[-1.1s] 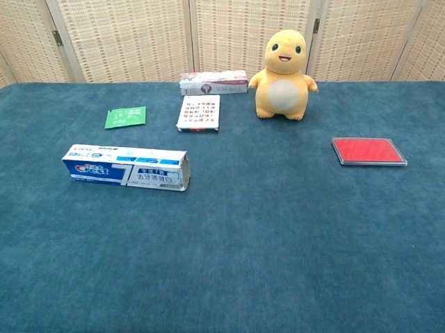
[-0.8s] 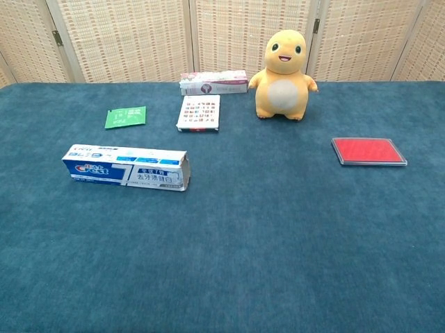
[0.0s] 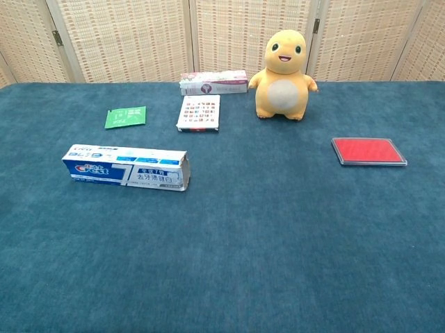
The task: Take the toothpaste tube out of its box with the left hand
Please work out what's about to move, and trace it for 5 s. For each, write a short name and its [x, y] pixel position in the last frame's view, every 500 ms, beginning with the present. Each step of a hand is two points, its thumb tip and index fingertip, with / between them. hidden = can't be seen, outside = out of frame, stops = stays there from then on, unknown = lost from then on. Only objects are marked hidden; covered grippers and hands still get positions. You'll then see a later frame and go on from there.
blue and white Crest toothpaste box: [127, 167] [127, 167] [127, 167] [127, 167] [127, 167] [127, 167] [127, 167] [133, 166] [140, 163] [122, 114] [82, 50]
blue and white toothpaste tube: hidden hidden hidden hidden hidden hidden hidden hidden [152, 169] [165, 160] [170, 178]
five-fingered robot hand: outside [0, 160]/[13, 130] [45, 166]/[63, 137] [61, 170]/[77, 144] [74, 172]/[87, 148] [84, 171]/[92, 149] [86, 167]/[91, 149] [89, 159]/[97, 141] [94, 146]/[105, 128] [80, 86]/[97, 68] [35, 12]/[56, 0]

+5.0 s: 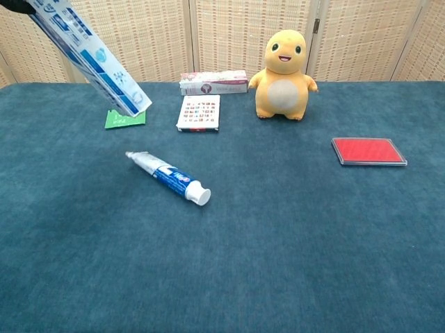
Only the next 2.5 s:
blue and white Crest toothpaste box: [82, 50] [105, 62] [151, 126] [167, 193] [164, 206] [164, 206]
five-fingered robot hand: [35, 12]/[56, 0] [56, 28]/[74, 5] [98, 110]/[110, 87] [103, 168]/[129, 134] [77, 172]/[120, 109] outside

